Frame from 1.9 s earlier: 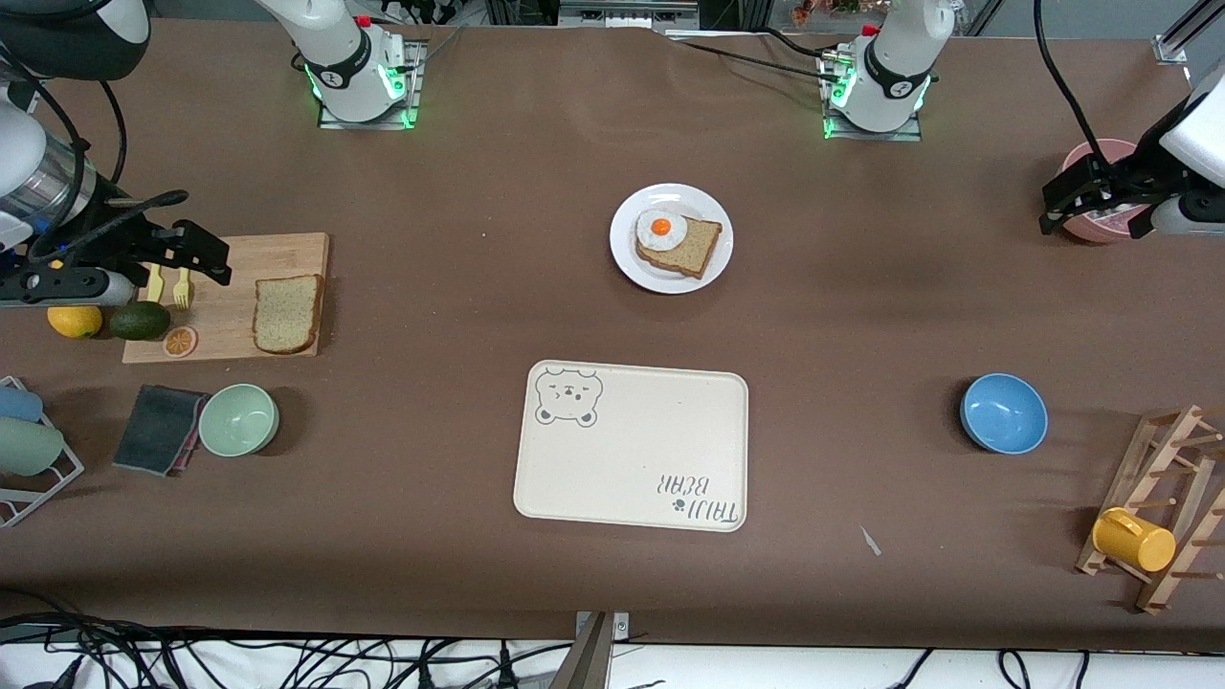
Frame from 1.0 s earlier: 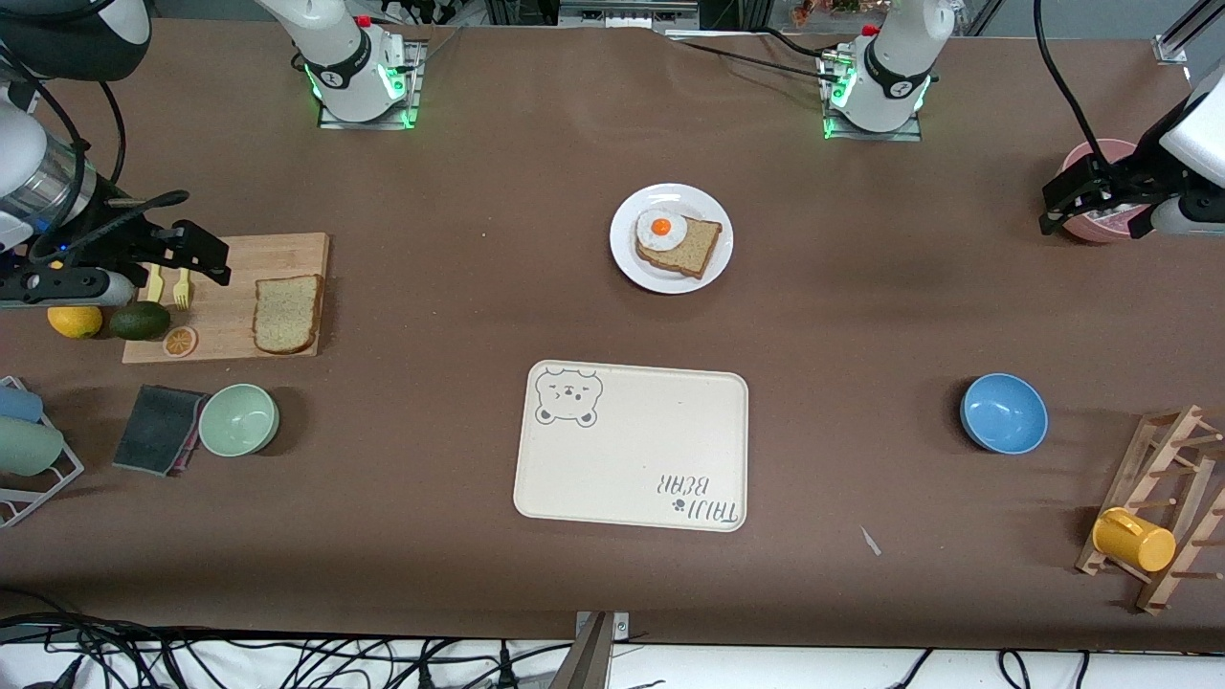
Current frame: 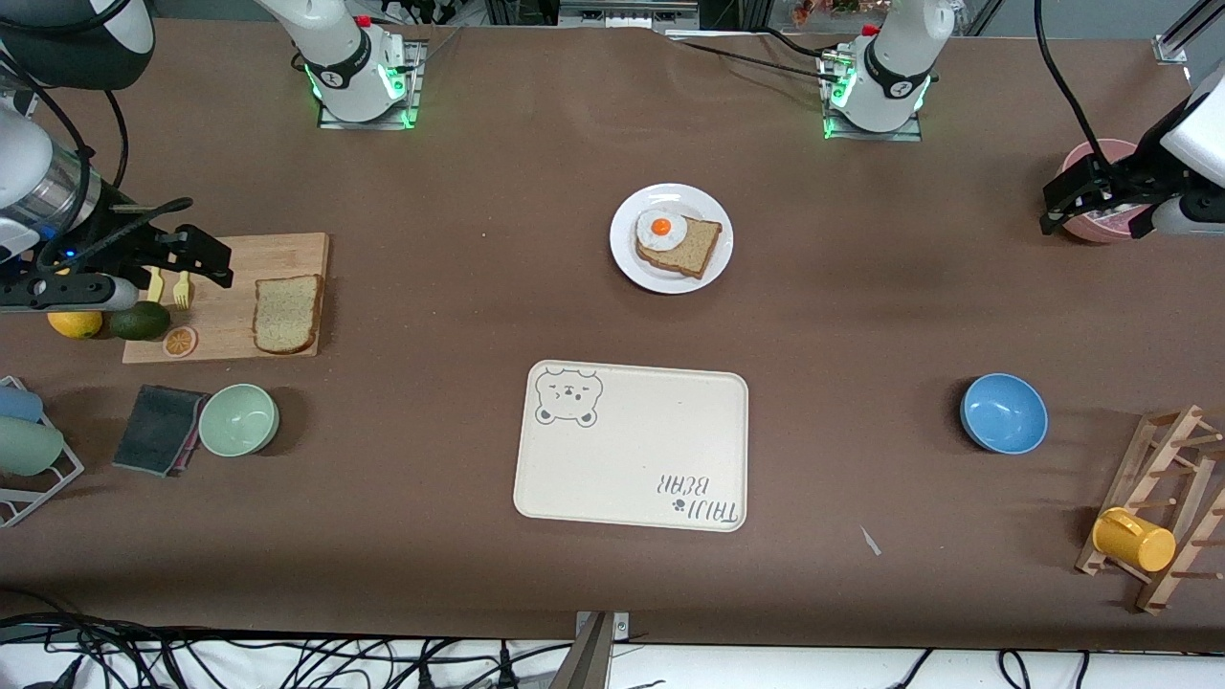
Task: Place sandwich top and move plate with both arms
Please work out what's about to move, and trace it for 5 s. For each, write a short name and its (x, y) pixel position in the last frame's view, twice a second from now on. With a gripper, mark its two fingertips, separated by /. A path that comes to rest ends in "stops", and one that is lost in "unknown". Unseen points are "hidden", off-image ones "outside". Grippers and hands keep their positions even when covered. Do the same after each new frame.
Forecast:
robot's right gripper: (152, 283)/(226, 281) (151, 282)/(226, 281) (152, 281)/(227, 280) (178, 279)/(249, 278) (240, 300)/(300, 299) (281, 316)/(334, 314) (290, 327)/(326, 325) (305, 321)/(324, 321) (302, 315)/(321, 314) stops

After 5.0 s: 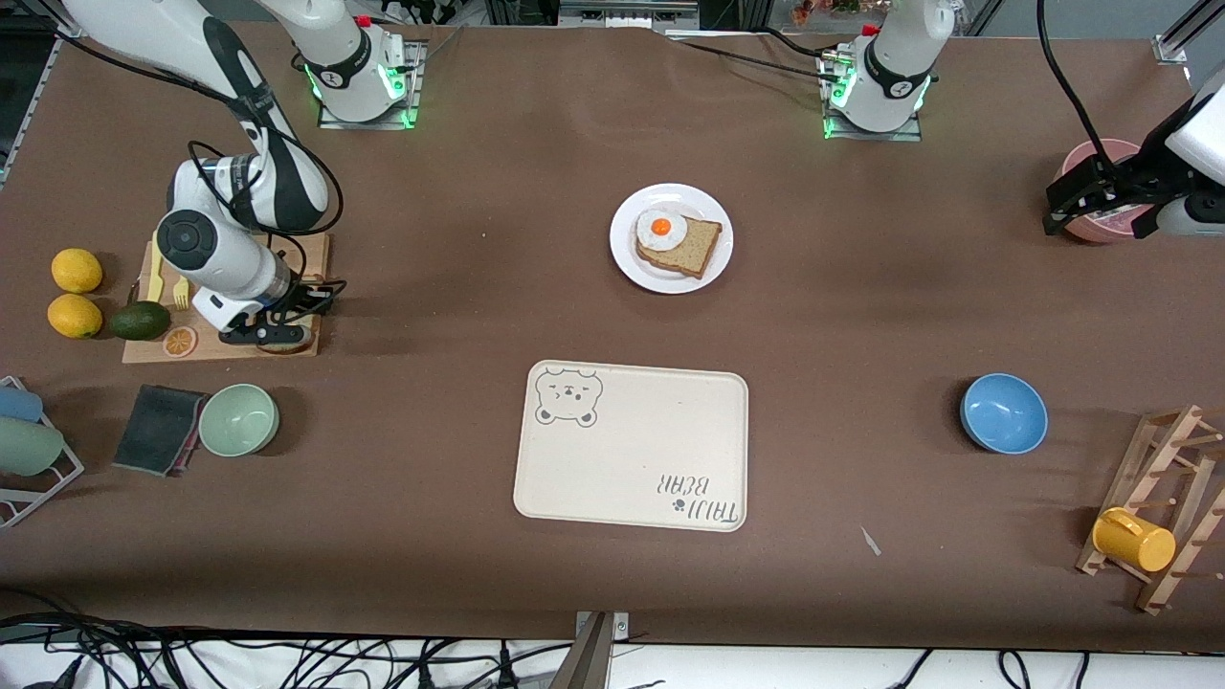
plain bread slice: (287, 314) (287, 314) (287, 314) (316, 313) (379, 300) (497, 259) (585, 231) (655, 209) (657, 212) stops
robot's right gripper: (303, 310)/(321, 310) (309, 311)/(314, 311) (309, 311)/(313, 311) (323, 321)/(326, 320) (400, 297)/(404, 297) (529, 244)/(532, 244) (625, 204)/(628, 205) (680, 195)/(683, 196) (682, 198)/(685, 199) (675, 213)/(678, 214) (655, 220)/(688, 229)

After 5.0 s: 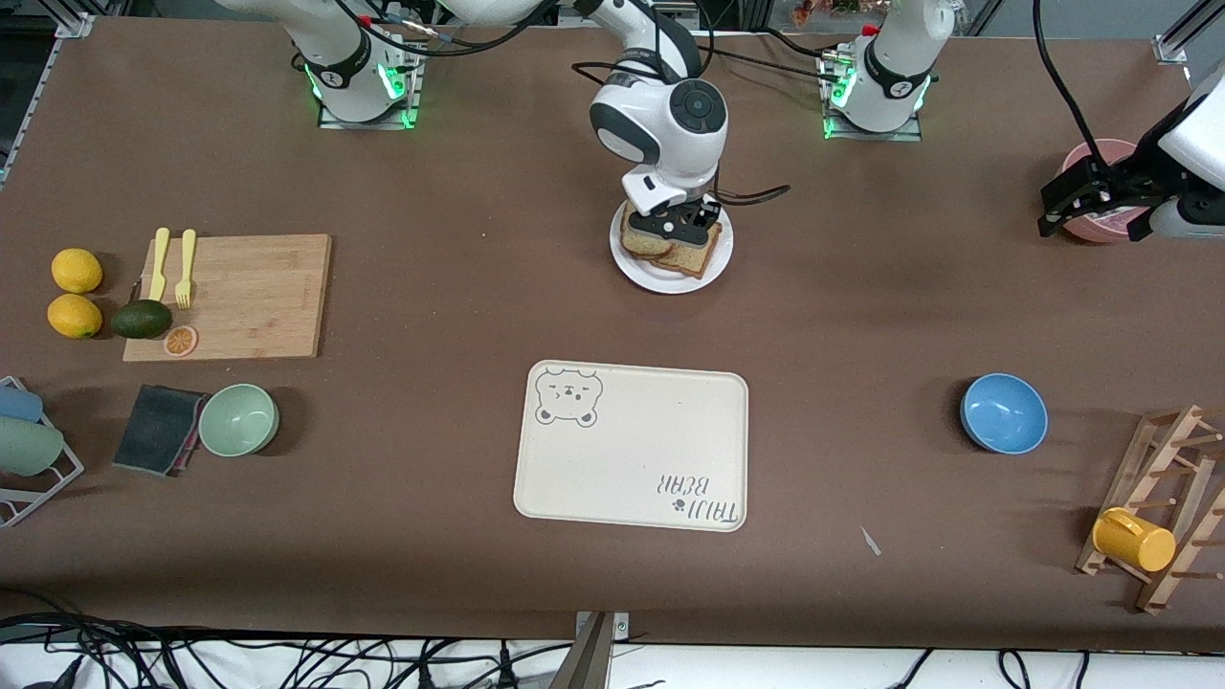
robot's left gripper: (1043, 228)/(1126, 233) (1042, 230)/(1124, 235) (1002, 251)/(1077, 257) (893, 272)/(953, 284) (767, 249)/(813, 273) (728, 256)/(756, 281) (716, 249)/(730, 264) (717, 250)/(725, 259) (712, 253)/(718, 260) (713, 253)/(714, 255) (728, 268)/(729, 269)
robot's right gripper: (656, 220)/(687, 229) (617, 249)/(657, 262) (509, 297)/(556, 307) (335, 285)/(394, 287) (157, 249)/(235, 245) (130, 250)/(205, 246) (135, 246)/(210, 243) (134, 246)/(209, 243) (141, 251)/(218, 247) (144, 256)/(221, 252) (151, 267)/(227, 263)

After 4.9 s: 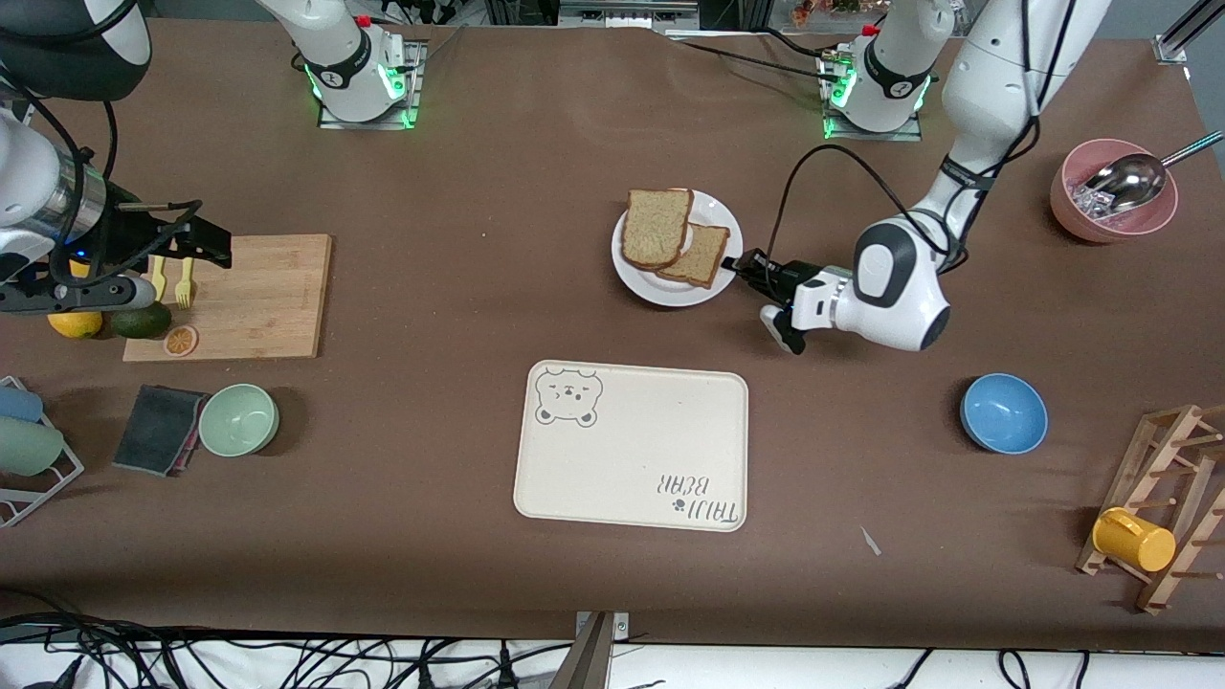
plain bread slice: (656, 228) (640, 294) (623, 359) (615, 400) (611, 423) stops
white round plate: (678, 249) (665, 313) (652, 376) (646, 414) (643, 435) stops
sandwich base bread slice: (689, 253) (677, 315) (666, 376) (660, 411) (656, 431) stops
robot's left gripper: (723, 262)/(724, 264) (723, 308)/(724, 310) (706, 379)/(707, 380) (699, 425)/(701, 426) (693, 424)/(694, 425) (692, 424)/(694, 425) (698, 432)/(716, 442) (721, 422)/(753, 440) (778, 407)/(821, 435) (876, 382)/(938, 417) (999, 328)/(1081, 356)

